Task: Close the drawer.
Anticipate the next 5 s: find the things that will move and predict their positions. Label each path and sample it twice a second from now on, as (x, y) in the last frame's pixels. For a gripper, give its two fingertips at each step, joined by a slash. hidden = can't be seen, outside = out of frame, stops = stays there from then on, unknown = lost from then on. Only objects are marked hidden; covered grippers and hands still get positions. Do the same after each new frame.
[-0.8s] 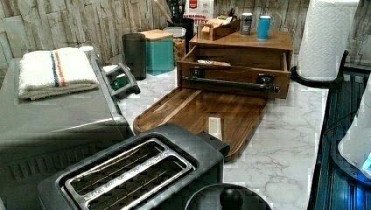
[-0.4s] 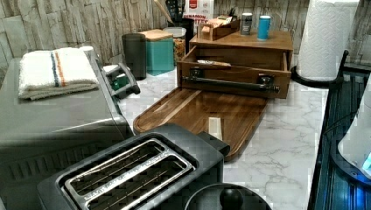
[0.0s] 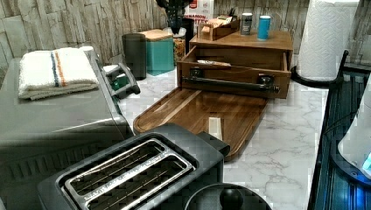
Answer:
wooden drawer with metal bar handle: (235, 70) (235, 70) (235, 70) (235, 70) (235, 70) (235, 70) (235, 70) (237, 65) (239, 58) (240, 54) (241, 53)
black robot gripper: (175, 46)/(177, 42) (183, 65)/(185, 61) (189, 79)/(191, 76) (198, 90)/(200, 87) (208, 98)/(210, 96) (216, 98)/(218, 95) (224, 93)/(225, 91) (225, 86)/(226, 84) (227, 77)/(229, 75) (230, 70)/(232, 69) (231, 70)/(232, 69)

